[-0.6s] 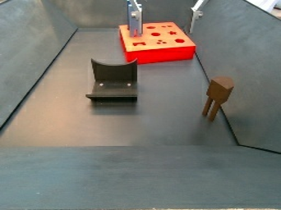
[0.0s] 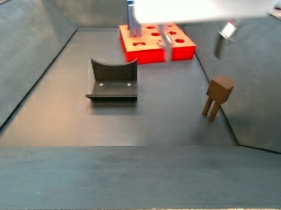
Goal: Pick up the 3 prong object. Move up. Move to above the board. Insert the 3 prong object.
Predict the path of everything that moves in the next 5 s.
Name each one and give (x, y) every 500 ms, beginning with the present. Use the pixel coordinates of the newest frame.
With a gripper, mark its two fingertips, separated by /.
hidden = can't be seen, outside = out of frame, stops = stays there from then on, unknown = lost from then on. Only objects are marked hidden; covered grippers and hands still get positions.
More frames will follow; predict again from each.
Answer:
brown three-prong peg: (218, 96) (217, 96) (216, 96) (217, 97) (218, 97) (221, 92) (227, 79) (212, 47) (202, 17) (202, 0) hidden
gripper: (170, 60)/(213, 57) (201, 88)/(238, 81) (199, 97)/(230, 87) (207, 96)/(221, 92) (210, 97)/(224, 93) (210, 93)/(226, 90) (216, 76)/(232, 73) (202, 47)/(221, 44) (194, 9)/(215, 7) outside outside

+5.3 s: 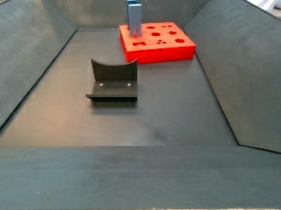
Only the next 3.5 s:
brown three-prong peg: hidden hidden hidden hidden (162, 1) (161, 8) (161, 17) (162, 22)
gripper: outside outside outside outside outside (155, 3)/(167, 4) (156, 15)/(168, 15) (157, 24)/(168, 24)

